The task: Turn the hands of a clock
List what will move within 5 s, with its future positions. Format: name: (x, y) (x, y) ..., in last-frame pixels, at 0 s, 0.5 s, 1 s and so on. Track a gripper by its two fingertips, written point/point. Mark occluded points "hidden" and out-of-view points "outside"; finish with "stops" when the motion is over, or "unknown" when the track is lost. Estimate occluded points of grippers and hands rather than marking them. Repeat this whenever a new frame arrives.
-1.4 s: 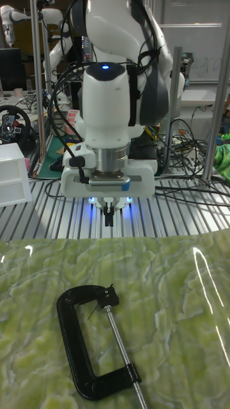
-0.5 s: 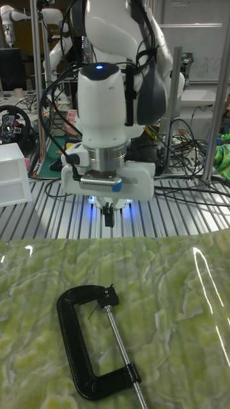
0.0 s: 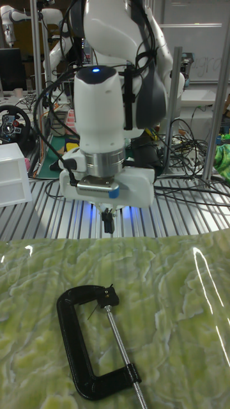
robot gripper: (107, 232)/(111, 233) (105, 237)/(110, 238) (103, 242)/(108, 243) (102, 246)/(107, 248) (103, 246)/(107, 247) (102, 247)/(106, 249) (98, 256)/(102, 257) (92, 272)/(96, 274) (88, 285)/(92, 287) (85, 296)/(89, 297) (82, 306)/(86, 308)

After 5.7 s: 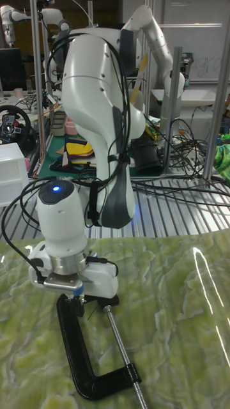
thin black second hand: (100, 302) (100, 302) (100, 302) (100, 302) (100, 302) (100, 302) (100, 302) (100, 302) (100, 301) (98, 298) (97, 294)
robot gripper: (77, 315)/(81, 316) (74, 316)/(78, 317) (72, 317)/(76, 318) (73, 317)/(77, 318) (73, 317)/(77, 318) (72, 317)/(76, 318) (72, 316)/(76, 318) (72, 316)/(75, 318) (73, 314)/(77, 316) (69, 311)/(73, 313) (66, 309)/(70, 310)

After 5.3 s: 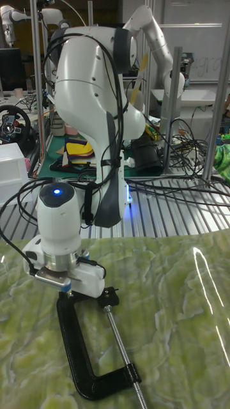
long black minute hand: (91, 293) (90, 292) (90, 291) (90, 290) (90, 290) (90, 290) (90, 289) (90, 289) (91, 288) (92, 286) (93, 285)
thin black second hand: (96, 292) (96, 292) (96, 291) (96, 291) (96, 290) (96, 290) (96, 290) (96, 289) (97, 288) (97, 288) (98, 287)
robot gripper: (64, 307)/(68, 309) (64, 303)/(68, 305) (64, 299)/(68, 301) (64, 297)/(68, 298) (64, 296)/(68, 298) (66, 297)/(70, 299) (68, 299)/(72, 301) (69, 297)/(73, 299) (70, 294)/(74, 296) (71, 289)/(75, 291) (72, 284)/(75, 285)

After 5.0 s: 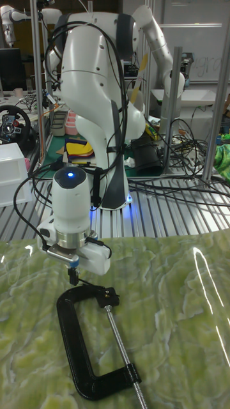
long black minute hand: (93, 285) (94, 283) (95, 282) (95, 282) (95, 281) (96, 281) (97, 280) (98, 279) (100, 278) stops
short black hour hand: (97, 288) (98, 287) (98, 286) (98, 286) (98, 286) (98, 285) (99, 285) (100, 284) stops
thin black second hand: (98, 287) (99, 286) (99, 286) (99, 287) (99, 287) (100, 286) (101, 285) (102, 284) stops
robot gripper: (72, 284)/(75, 285) (76, 277)/(80, 279) (77, 276)/(81, 277) (76, 278)/(80, 280) (76, 279)/(80, 281) (78, 278)/(82, 280) (80, 277)/(83, 279) (84, 274)/(88, 276) (87, 272)/(91, 273) stops

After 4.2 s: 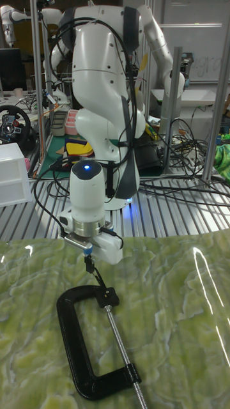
long black minute hand: (101, 278) (101, 278) (101, 277) (101, 277) (101, 277) (103, 277) (104, 277) (106, 277) (110, 277) (113, 278) (116, 279)
thin black second hand: (103, 284) (103, 284) (103, 284) (103, 284) (103, 284) (104, 283) (105, 283) (106, 282) (108, 282) (110, 282) (112, 283)
robot gripper: (88, 271)/(91, 273) (88, 271)/(92, 273) (88, 271)/(92, 273) (88, 271)/(92, 273) (88, 271)/(93, 272) (91, 271)/(96, 272) (95, 270)/(99, 271) (98, 269)/(102, 270) (105, 269)/(109, 270) (112, 268)/(116, 270) (117, 270)/(121, 271)

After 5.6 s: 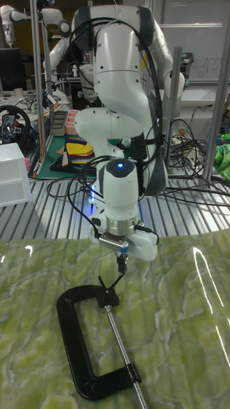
long black minute hand: (117, 280) (117, 280) (117, 280) (117, 280) (117, 280) (118, 281) (119, 282) (122, 285) (125, 288) stops
thin black second hand: (113, 284) (113, 284) (113, 284) (113, 284) (113, 284) (114, 285) (115, 287) (116, 292) (116, 296) (115, 298) (113, 299)
robot gripper: (120, 272)/(124, 273) (122, 268)/(126, 270) (125, 265)/(129, 267) (120, 265)/(124, 267) (113, 266)/(117, 268) (114, 270)/(118, 272) (119, 277)/(123, 279) (124, 282)/(128, 284) (128, 286)/(132, 288) (131, 280)/(135, 282) (133, 273)/(137, 275)

